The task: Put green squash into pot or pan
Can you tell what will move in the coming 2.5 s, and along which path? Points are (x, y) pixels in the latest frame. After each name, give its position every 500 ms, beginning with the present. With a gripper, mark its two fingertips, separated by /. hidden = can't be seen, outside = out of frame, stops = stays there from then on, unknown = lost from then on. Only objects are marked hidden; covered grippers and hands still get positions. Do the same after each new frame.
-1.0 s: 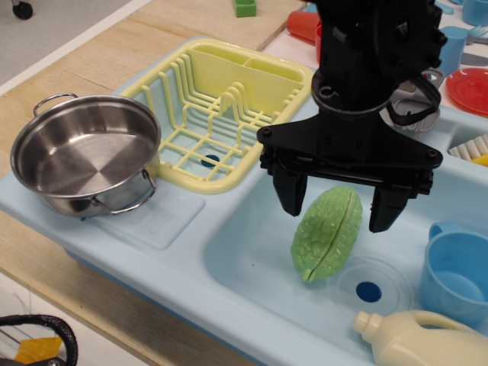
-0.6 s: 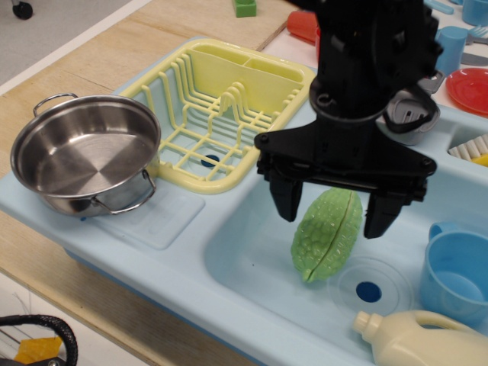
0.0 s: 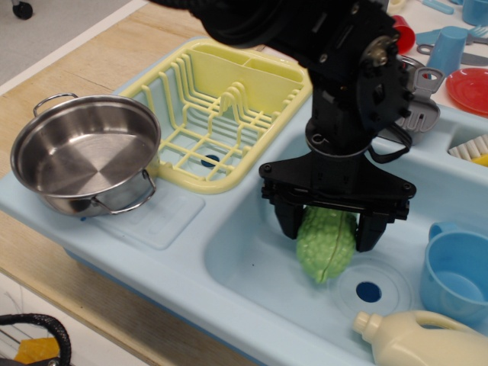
bumpy green squash: (327, 237) (326, 233) (303, 163) (145, 112) (56, 95) (72, 129)
black robot gripper: (292, 237)/(363, 251) (291, 234)/(362, 247) (262, 163)/(343, 178) (102, 116)/(191, 121) (17, 101)/(103, 102) (22, 104)/(103, 100)

